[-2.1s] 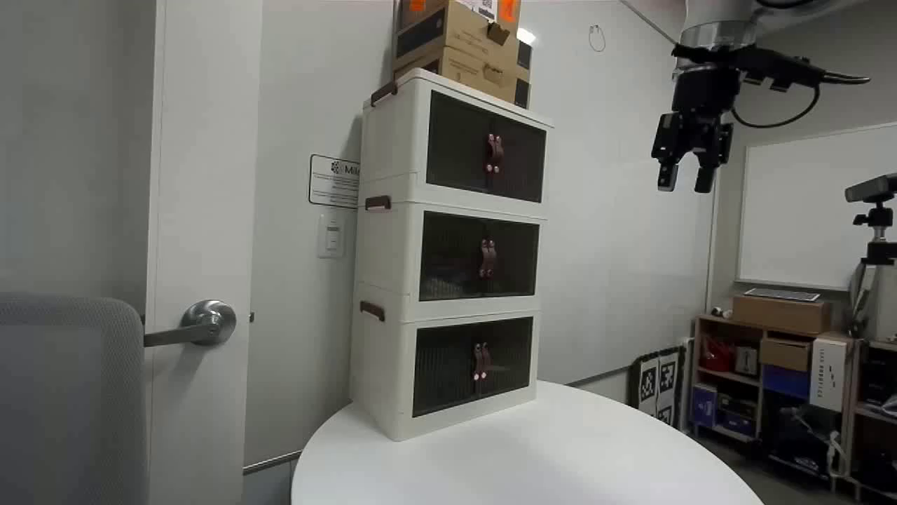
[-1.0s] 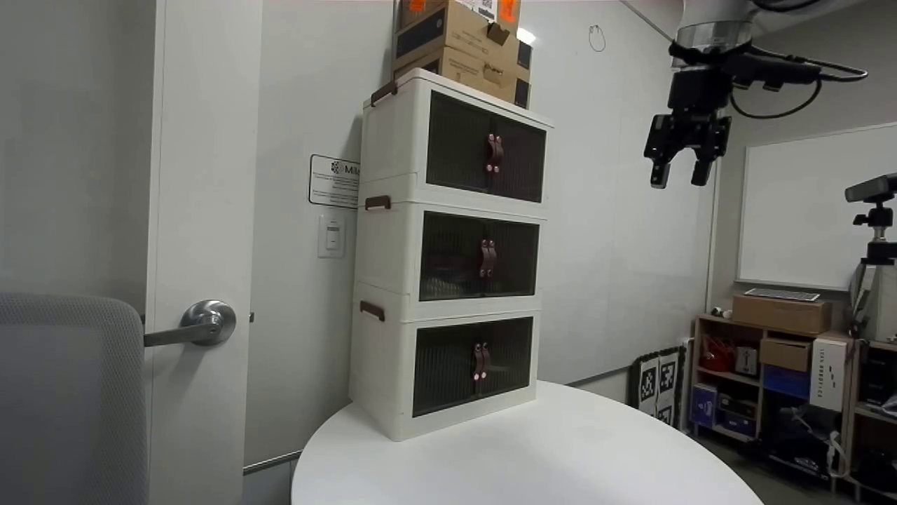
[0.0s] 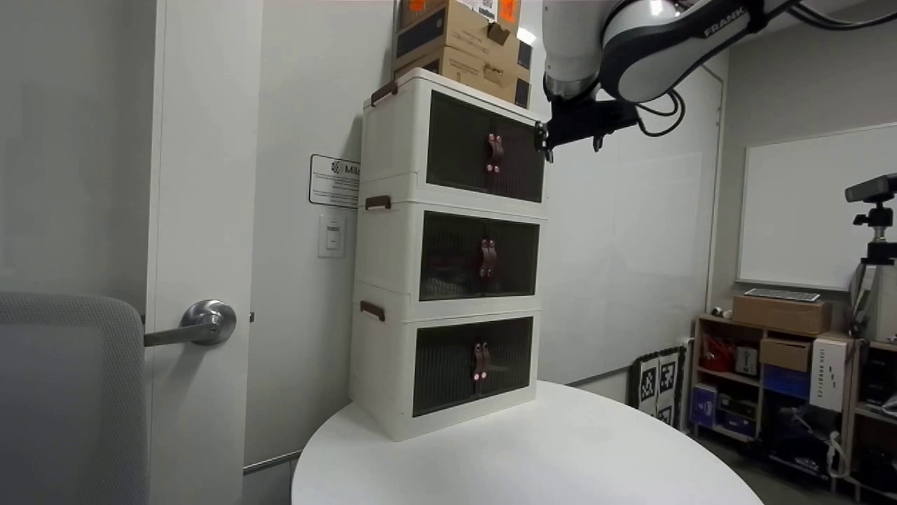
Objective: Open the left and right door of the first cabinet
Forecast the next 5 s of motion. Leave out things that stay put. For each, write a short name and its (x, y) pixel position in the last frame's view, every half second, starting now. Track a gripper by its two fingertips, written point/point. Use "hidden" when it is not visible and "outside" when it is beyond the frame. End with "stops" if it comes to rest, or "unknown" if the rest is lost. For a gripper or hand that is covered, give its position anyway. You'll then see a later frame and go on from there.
gripper: (592, 148)/(550, 159) (563, 153)/(526, 160) (537, 159)/(503, 160) (529, 145)/(496, 143) (523, 146)/(490, 143) (523, 153)/(491, 151) (512, 155)/(496, 153) (499, 154)/(498, 154) (499, 154)/(498, 154) (504, 153)/(503, 153) (519, 144)/(517, 144)

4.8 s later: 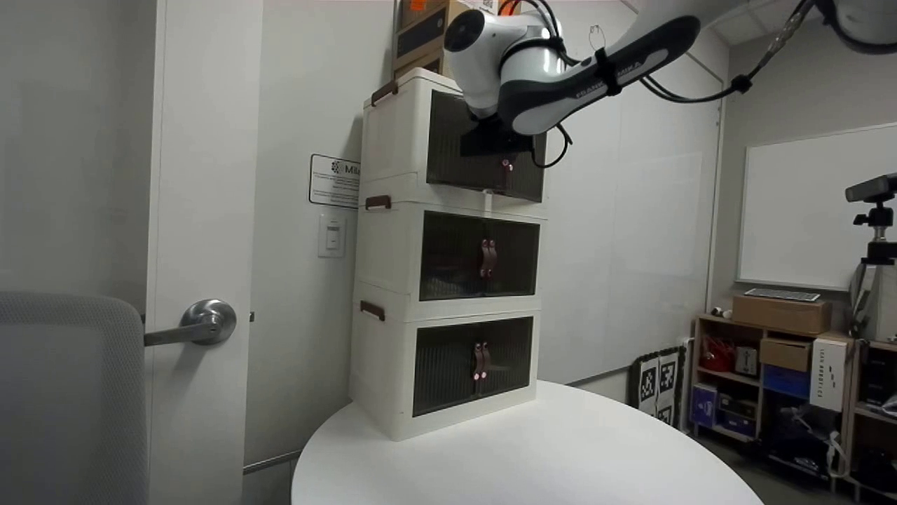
smoky translucent cabinet door: (469, 140) (471, 136) (472, 132) (469, 130) (469, 130) (465, 129) (462, 127) (458, 126) (455, 126) (456, 126) (463, 130)
gripper: (513, 149)/(511, 149) (518, 134)/(516, 134) (524, 125)/(511, 125) (538, 131)/(500, 129) (547, 142)/(503, 139) (547, 143)/(504, 139) (528, 136)/(482, 129) (532, 123)/(482, 120) (522, 113)/(472, 114) (519, 107)/(471, 111) (543, 108)/(500, 114)

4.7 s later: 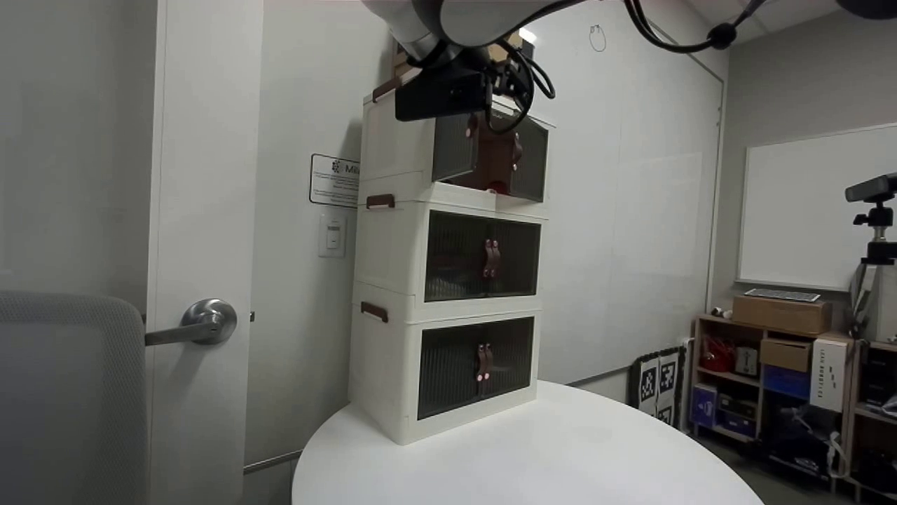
smoky translucent cabinet door: (457, 126) (467, 132) (476, 137) stops
gripper: (523, 106)/(476, 111) (553, 111)/(513, 117) (564, 122)/(525, 129) (564, 121)/(524, 131) (557, 116)/(517, 128) (550, 110)/(512, 120) (543, 118)/(511, 124) (542, 125)/(517, 128) (542, 125)/(517, 128) (543, 148)/(517, 152) (554, 158)/(527, 159)

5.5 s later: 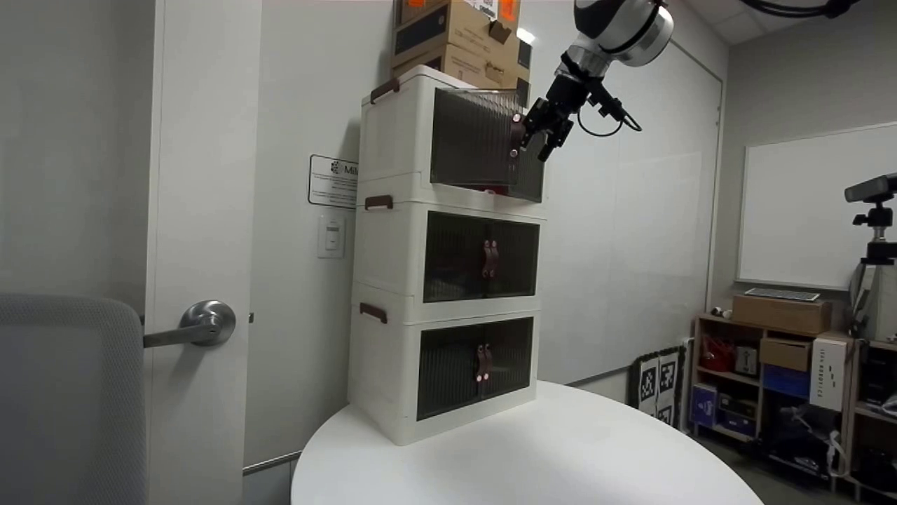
smoky translucent cabinet door: (475, 136) (473, 133) (461, 126) (452, 125) (459, 126) (463, 127) stops
gripper: (541, 161)/(523, 153) (529, 164)/(517, 148) (492, 167)/(484, 148) (458, 175)/(449, 155) (477, 184)/(461, 169) (538, 203)/(516, 186) (578, 199)/(550, 186) (608, 161)/(575, 151) (591, 154)/(563, 148) (565, 159)/(542, 154) (548, 154)/(527, 145)

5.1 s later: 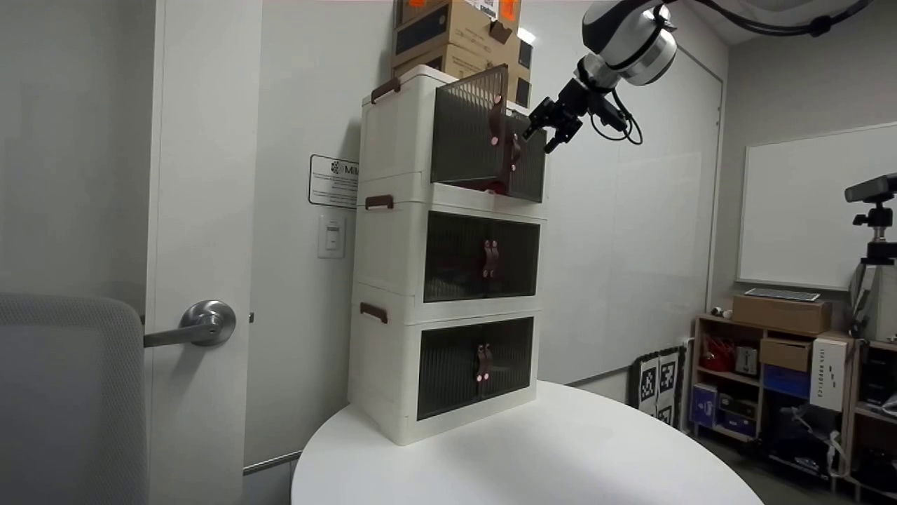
smoky translucent cabinet door: (527, 159) (527, 159) (526, 159) (525, 158) (529, 158) (542, 158) (564, 159) stops
gripper: (546, 153)/(525, 143) (533, 152)/(514, 141) (515, 166)/(501, 158) (508, 167)/(503, 165) (511, 166)/(506, 164) (537, 164)/(530, 162) (618, 152)/(610, 151) (665, 127)/(646, 126) (677, 139)/(632, 134) (646, 131)/(604, 125) (638, 125)/(599, 121)

